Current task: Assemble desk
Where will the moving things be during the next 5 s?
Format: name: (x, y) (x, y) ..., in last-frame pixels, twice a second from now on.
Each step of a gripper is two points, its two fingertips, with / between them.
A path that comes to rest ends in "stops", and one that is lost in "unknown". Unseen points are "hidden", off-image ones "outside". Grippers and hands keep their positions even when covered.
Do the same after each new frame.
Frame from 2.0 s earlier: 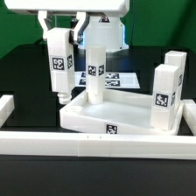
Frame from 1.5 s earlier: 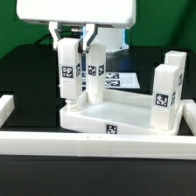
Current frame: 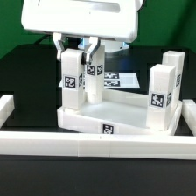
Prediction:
gripper: (66, 61)/(82, 63) (60, 60)/(86, 63) (56, 53)/(92, 56) (59, 51)/(95, 54) (54, 57)/(89, 59) (57, 60)/(92, 61) (66, 61)/(81, 62) (66, 61)/(81, 63) (67, 61)/(76, 64) (73, 61)/(75, 66) (72, 59)/(80, 67)

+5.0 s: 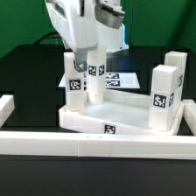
gripper: (72, 59)/(80, 67) (66, 60)/(86, 67) (57, 61)/(91, 66) (53, 63)/(91, 64) (63, 64)/(79, 64) (63, 64)/(79, 64) (64, 63)/(77, 66) (67, 63)/(74, 67) (69, 63)/(73, 68) (62, 61)/(83, 69) (56, 62)/(88, 68)

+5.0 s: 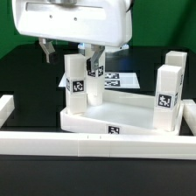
gripper: (56, 62)/(88, 68) (55, 66)/(93, 68) (55, 70)/(92, 68) (61, 70)/(85, 69) (65, 69)/(81, 69) (66, 69)/(81, 71) (72, 68)/(82, 72) (75, 70)/(79, 74) (75, 68)/(79, 76) (70, 70)/(86, 78) (63, 70)/(94, 77)

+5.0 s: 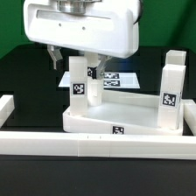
gripper: (63, 70)/(94, 77) (59, 72)/(96, 75) (65, 73)/(89, 74) (69, 73)/(85, 74) (69, 73)/(84, 75) (73, 72)/(82, 76) (78, 72)/(80, 77) (80, 73)/(77, 77) (79, 72)/(79, 83) (73, 73)/(85, 82) (65, 73)/(94, 81)

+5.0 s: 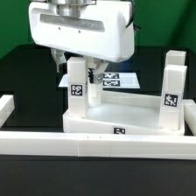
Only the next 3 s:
white desk leg: (78, 88) (78, 88) (78, 88) (77, 87) (76, 87) (75, 85) (75, 85)
gripper: (65, 73)/(94, 81) (61, 75)/(97, 79) (66, 76)/(89, 77) (69, 76)/(85, 77) (69, 75)/(83, 77) (67, 72)/(79, 76) (70, 65)/(95, 72)

